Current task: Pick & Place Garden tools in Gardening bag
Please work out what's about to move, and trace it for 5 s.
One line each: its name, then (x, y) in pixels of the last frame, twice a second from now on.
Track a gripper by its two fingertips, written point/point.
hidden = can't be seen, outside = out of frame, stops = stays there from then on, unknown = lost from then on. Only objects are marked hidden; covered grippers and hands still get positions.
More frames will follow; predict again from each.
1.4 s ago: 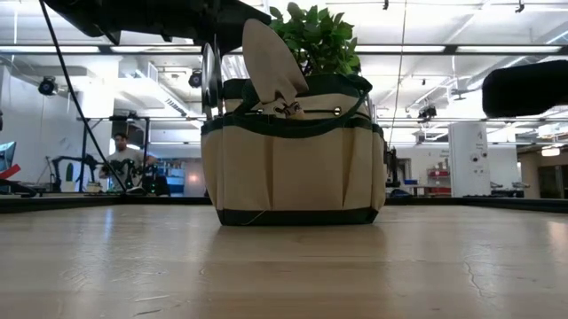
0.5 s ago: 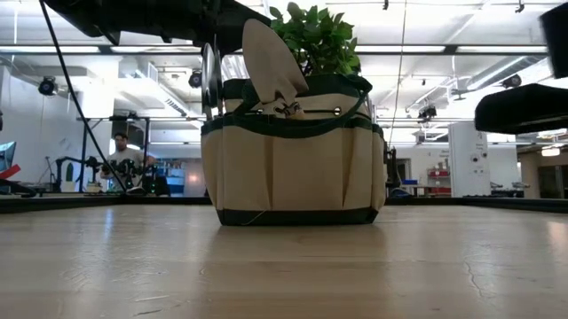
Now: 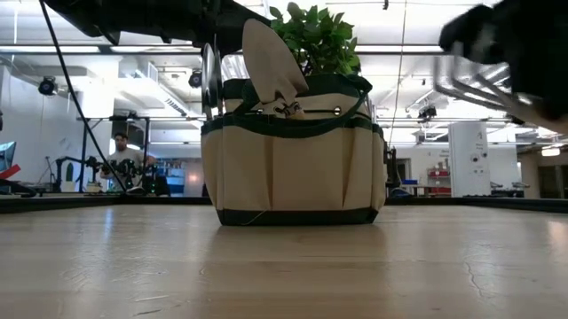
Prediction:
hand rake with wooden handle: (515, 99) (473, 73) (432, 47) (401, 33) (386, 43) (368, 58) (369, 54) (393, 27) (392, 30) (369, 61) (364, 79)
robot's right gripper: (544, 124)/(532, 126) (426, 36)/(425, 39) (401, 54)/(401, 57) (393, 11)/(393, 15) (373, 49)/(375, 51) (357, 55)/(359, 58) (352, 70)/(353, 72) (406, 9)/(403, 13) (385, 29)/(383, 33) (359, 59)/(358, 62) (355, 72)/(354, 76)

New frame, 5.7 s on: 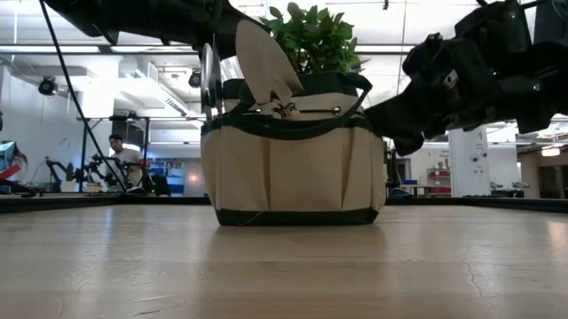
hand rake with wooden handle: (363, 111) (368, 127) (372, 132) (372, 132) (374, 131) (375, 145) stops
robot's left gripper: (267, 44)/(269, 35) (267, 45)/(269, 36) (267, 46)/(269, 36) (267, 47)/(268, 38) (267, 47)/(268, 38) (265, 53)/(267, 44) (240, 56)/(240, 50) (178, 42)/(178, 41) (169, 89)/(169, 89) (167, 135)/(167, 135) (166, 139)/(166, 138)
robot's right gripper: (354, 123)/(353, 125) (358, 140)/(357, 142) (360, 143)/(356, 149) (360, 138)/(356, 144) (371, 123)/(365, 135) (401, 92)/(392, 104) (437, 90)/(432, 94) (452, 73)/(452, 73) (467, 71)/(467, 71) (452, 82)/(452, 82) (452, 83)/(452, 83)

